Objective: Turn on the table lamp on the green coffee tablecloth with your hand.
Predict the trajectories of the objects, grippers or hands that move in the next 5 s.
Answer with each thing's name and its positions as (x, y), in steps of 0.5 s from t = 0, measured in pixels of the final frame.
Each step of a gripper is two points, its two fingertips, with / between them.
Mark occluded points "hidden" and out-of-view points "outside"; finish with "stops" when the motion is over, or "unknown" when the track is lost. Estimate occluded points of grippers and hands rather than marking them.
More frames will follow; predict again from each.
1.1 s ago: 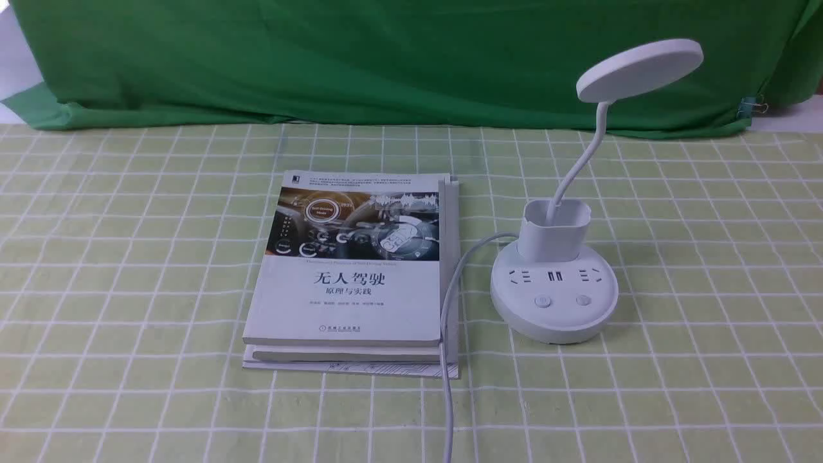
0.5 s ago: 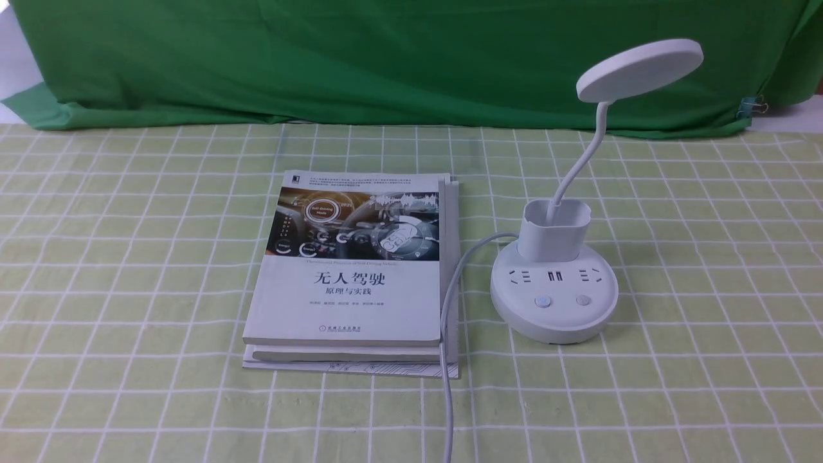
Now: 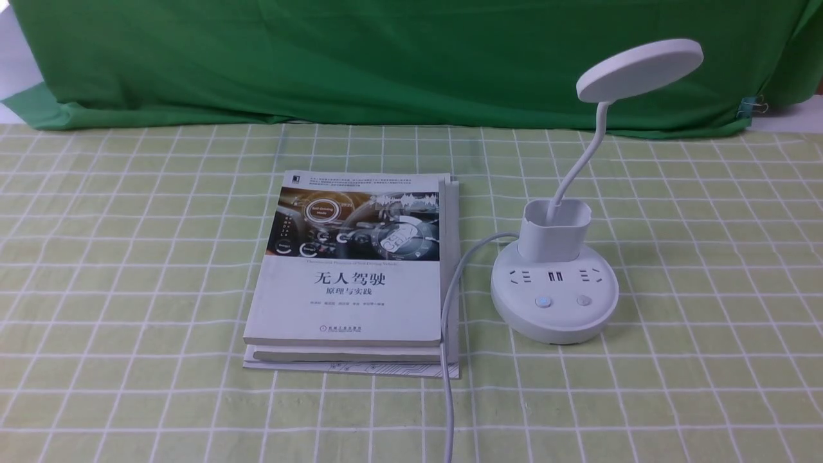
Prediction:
robot's right gripper: outside outside outside (682, 312)/(685, 312) (594, 296)/(596, 295) (585, 295)/(588, 294) (587, 294)/(590, 293) (584, 297)/(587, 296) (615, 279)/(618, 278) (690, 411)/(694, 410) (736, 330)/(740, 329)

